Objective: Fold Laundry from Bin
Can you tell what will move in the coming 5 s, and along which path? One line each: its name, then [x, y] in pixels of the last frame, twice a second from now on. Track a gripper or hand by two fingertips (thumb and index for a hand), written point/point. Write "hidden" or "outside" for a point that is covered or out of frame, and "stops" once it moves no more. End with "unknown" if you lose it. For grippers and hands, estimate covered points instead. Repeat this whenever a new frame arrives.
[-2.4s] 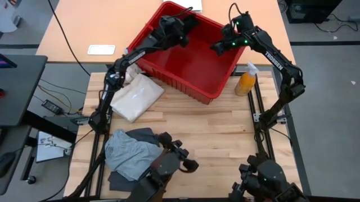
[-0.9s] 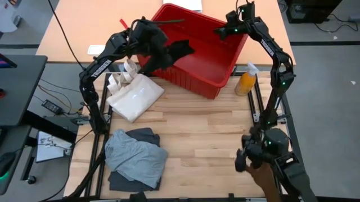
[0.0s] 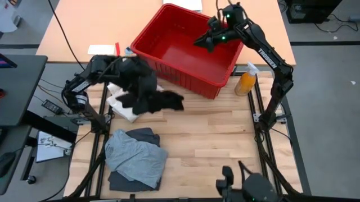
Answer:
red plastic bin: [190, 50] [190, 50] [190, 50] [190, 50] [190, 50] [190, 50] [190, 50] [192, 46] [193, 42] [195, 39] [197, 38]
black cloth: [154, 102] [149, 126] [139, 146] [139, 147] [139, 148] [139, 149] stops
robot's left gripper: [157, 97]/[157, 99] [150, 122]/[149, 124] [139, 157]/[138, 158] [141, 160]/[141, 166] [139, 170]/[135, 183] [133, 143]/[133, 155] [138, 151]/[137, 160] [140, 148]/[139, 156] [140, 144]/[141, 153] [143, 164]/[142, 172] [136, 160]/[136, 169]
robot's right gripper: [193, 44]/[194, 41] [189, 57]/[192, 54] [195, 69]/[198, 66] [194, 71]/[198, 68] [194, 71]/[198, 68] [190, 91]/[194, 88] [192, 115]/[195, 111] [198, 100]/[200, 96] [190, 100]/[192, 96] [199, 82]/[201, 79] [186, 90]/[187, 88]

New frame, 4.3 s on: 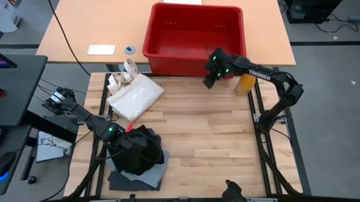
robot's left gripper: [140, 150]/[141, 158] [139, 170]/[137, 178] [135, 156]/[136, 166] [126, 160]/[127, 175] [120, 162]/[119, 178] [134, 163]/[134, 176] [135, 173]/[135, 174] [136, 181]/[136, 181] [133, 180]/[133, 186] [122, 173]/[122, 184] [128, 161]/[128, 169]
robot's right gripper: [203, 82]/[206, 79] [191, 89]/[192, 86] [182, 95]/[184, 92] [181, 100]/[183, 98] [180, 102]/[182, 99] [179, 102]/[182, 99] [179, 104]/[182, 101] [179, 104]/[182, 100] [179, 103]/[182, 99] [175, 113]/[177, 109] [175, 129]/[177, 125]

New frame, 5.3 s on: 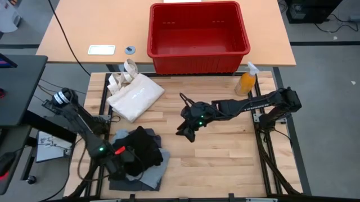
black cloth: [138, 150] [166, 139] [180, 120] stops
light blue-grey shirt: [138, 157] [165, 145] [179, 126] stops
dark navy folded garment: [136, 160] [164, 148] [180, 131] stops
robot's left gripper: [129, 157]/[129, 164] [158, 146]/[159, 153] [174, 129]/[177, 135] [177, 120]/[179, 127] [159, 119]/[162, 124] [152, 118]/[155, 124] [149, 118]/[152, 123] [156, 115]/[160, 120] [163, 113]/[166, 116] [170, 115]/[173, 122] [162, 130]/[167, 138]
robot's right gripper: [176, 134]/[177, 130] [192, 122]/[194, 117] [209, 105]/[211, 101] [199, 119]/[202, 113] [186, 131]/[188, 123] [184, 126]/[186, 120] [195, 123]/[195, 122] [195, 127]/[196, 122] [197, 119]/[201, 111] [185, 105]/[191, 99] [180, 110]/[184, 104]

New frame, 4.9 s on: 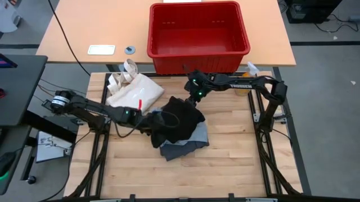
robot's left gripper: [163, 129]/[167, 137] [160, 128]/[166, 134] [160, 127]/[166, 133] [160, 126]/[166, 132] [160, 122]/[167, 128] [163, 121]/[169, 128] [170, 114]/[175, 123] [172, 102]/[176, 111] [176, 102]/[179, 115] [177, 111]/[179, 122] [177, 117]/[177, 118]
robot's right gripper: [181, 109]/[186, 103] [182, 119]/[183, 115] [182, 117]/[185, 112] [180, 105]/[184, 100] [179, 115]/[179, 111] [180, 116]/[183, 109] [182, 111]/[182, 110] [185, 114]/[185, 112] stops

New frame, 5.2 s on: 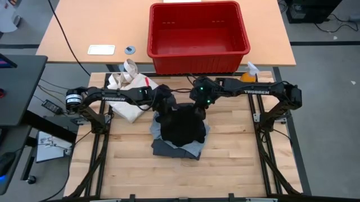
black cloth: [182, 125] [182, 124] [182, 124] [181, 124] [180, 125] [178, 126] [178, 107] [177, 86] [180, 66] [182, 45] [185, 29]
robot's left gripper: [177, 118]/[177, 119] [175, 117]/[175, 118] [176, 117]/[176, 118] [178, 115]/[178, 116] [173, 117]/[174, 118] [169, 114]/[171, 120] [154, 89]/[159, 95] [151, 83]/[156, 89] [152, 78]/[157, 86] [146, 65]/[153, 71] [150, 65]/[158, 70]
robot's right gripper: [189, 116]/[190, 112] [193, 112]/[194, 104] [193, 123]/[192, 118] [184, 124]/[182, 118] [181, 123]/[181, 122] [185, 126]/[184, 125] [187, 116]/[187, 116] [182, 84]/[182, 84] [183, 43]/[183, 43] [188, 17]/[188, 18] [187, 26]/[187, 27]

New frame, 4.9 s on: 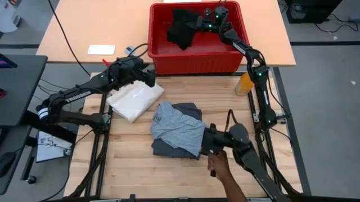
black cloth: [184, 28] [191, 35] [198, 42] [199, 42] [203, 43] [206, 43] stops
light blue-grey shirt: [179, 128] [179, 128] [179, 128] [179, 128] [179, 128] [179, 128] [179, 128] [179, 128] [179, 128] [180, 124] [183, 114]
dark navy folded garment: [178, 131] [178, 131] [178, 131] [178, 131] [178, 131] [178, 131] [178, 131] [178, 131] [178, 131] [179, 127] [181, 116]
hand on the right: [210, 153]/[217, 147] [213, 151]/[224, 146] [217, 149]/[231, 145] [221, 153]/[236, 148] [224, 158]/[239, 154] [217, 175]/[231, 169] [214, 194]/[224, 186] outside outside outside outside
robot's left gripper: [149, 64]/[157, 69] [151, 65]/[158, 70] [151, 65]/[159, 70] [153, 65]/[160, 70] [155, 66]/[161, 72] [156, 68]/[162, 74] [159, 97]/[161, 104] [158, 125]/[158, 131] [169, 135]/[169, 143] [178, 137]/[177, 149] [179, 126]/[180, 134]
robot's right gripper: [186, 22]/[187, 23] [198, 38]/[200, 39] [200, 38]/[206, 41] [205, 39]/[212, 40] [214, 27]/[220, 26] [190, 35]/[194, 34] [184, 66]/[186, 66] [190, 91]/[193, 87] [188, 119]/[191, 114] [203, 130]/[206, 127] [213, 133]/[216, 130]

